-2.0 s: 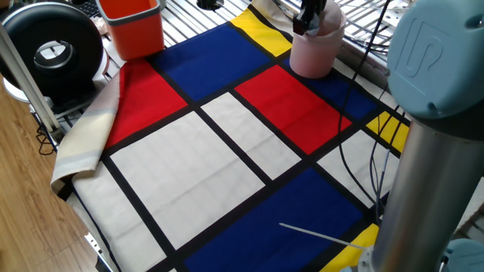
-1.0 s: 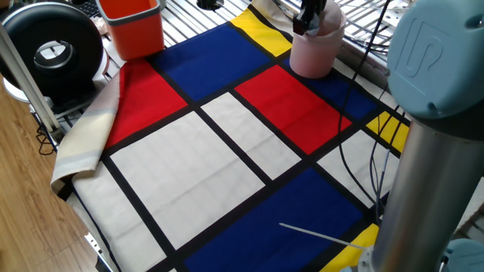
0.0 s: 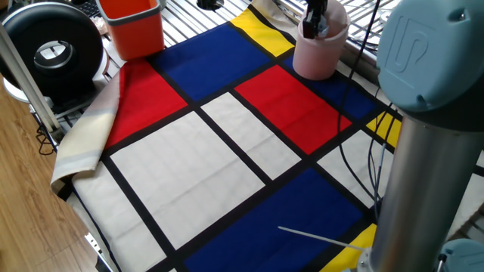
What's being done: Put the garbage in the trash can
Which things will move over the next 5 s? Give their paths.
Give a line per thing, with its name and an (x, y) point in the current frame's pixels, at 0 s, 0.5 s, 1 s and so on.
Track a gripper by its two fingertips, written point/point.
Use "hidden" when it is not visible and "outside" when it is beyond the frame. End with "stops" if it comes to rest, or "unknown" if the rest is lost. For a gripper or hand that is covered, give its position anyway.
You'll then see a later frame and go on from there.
gripper: (306, 46)/(314, 31) (307, 47)/(315, 29) (308, 48)/(315, 30) (308, 47)/(315, 29) (307, 46)/(314, 27) (308, 45)/(315, 25) (310, 44)/(316, 24) (311, 43)/(317, 24) (315, 40)/(320, 20) (317, 37)/(322, 16) (316, 36)/(321, 16)

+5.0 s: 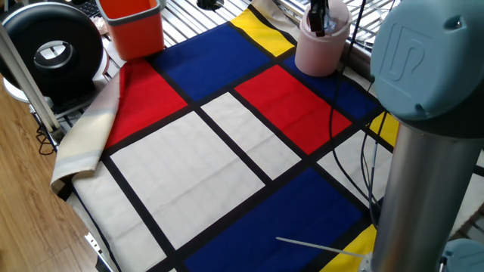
crumpled pale blue paper: (324, 23) (324, 23) (324, 23) (324, 23) (324, 23) (324, 24) (324, 24) (324, 26) (321, 35) (320, 36) (325, 32)
gripper: (318, 36)/(322, 15) (316, 36)/(321, 16) (316, 35)/(322, 17) (317, 34)/(322, 17) (317, 33)/(321, 18) (316, 34)/(321, 19) (310, 41)/(316, 24) (306, 42)/(311, 26) (309, 40)/(312, 29) (314, 38)/(317, 29) (316, 36)/(318, 27)

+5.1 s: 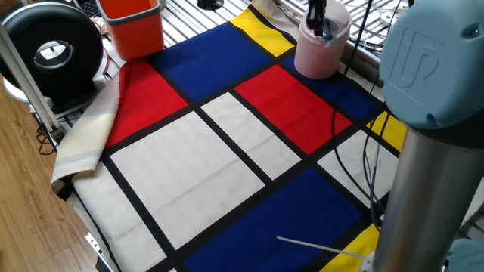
gripper: (317, 35)/(319, 27) (317, 34)/(319, 27) (317, 31)/(318, 26) (315, 29)/(317, 23) (307, 34)/(309, 21) (306, 32)/(308, 17) (307, 22)/(308, 10) (309, 15)/(311, 8) (312, 18)/(313, 17) (319, 20)/(319, 20) (323, 18)/(323, 18)

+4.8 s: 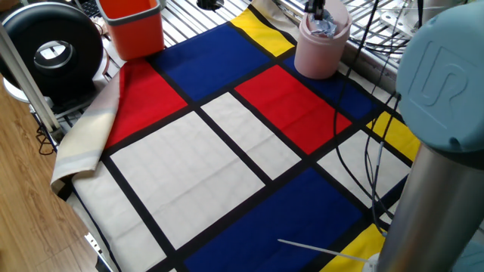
crumpled pale blue paper: (323, 24) (323, 24) (323, 24) (325, 29) (325, 31) (324, 32) (324, 31) (324, 31) (324, 31) (324, 31) (322, 36)
gripper: (317, 20)/(317, 20) (323, 19)/(323, 18) (321, 22)/(321, 21) (317, 28)/(317, 27) (313, 31)/(313, 31) (311, 24)/(311, 24) (315, 19)/(315, 19) (319, 22)/(319, 22) (320, 28)/(320, 27) (316, 29)/(316, 29) (311, 31)/(311, 31)

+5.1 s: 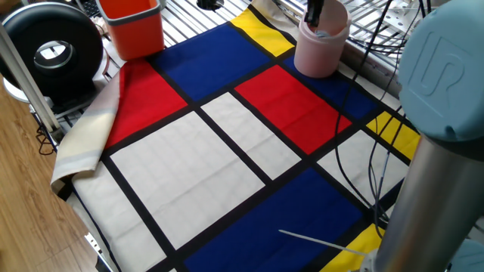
gripper: (312, 27)/(312, 27) (314, 22)/(314, 22) (314, 30)/(314, 29) (312, 35)/(312, 34) (313, 34)/(313, 34) (322, 22)/(322, 22) (320, 18)/(320, 18) (319, 16)/(319, 16) (319, 13)/(320, 13) stops

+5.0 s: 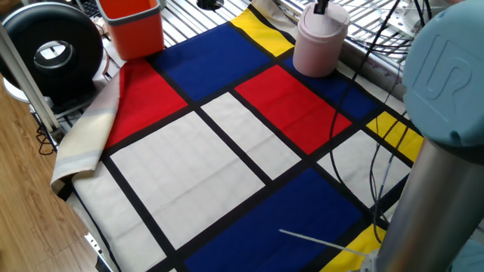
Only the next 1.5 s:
gripper: (320, 13)/(320, 12) (317, 17)/(317, 17) (296, 39)/(296, 39) (263, 47)/(263, 47)

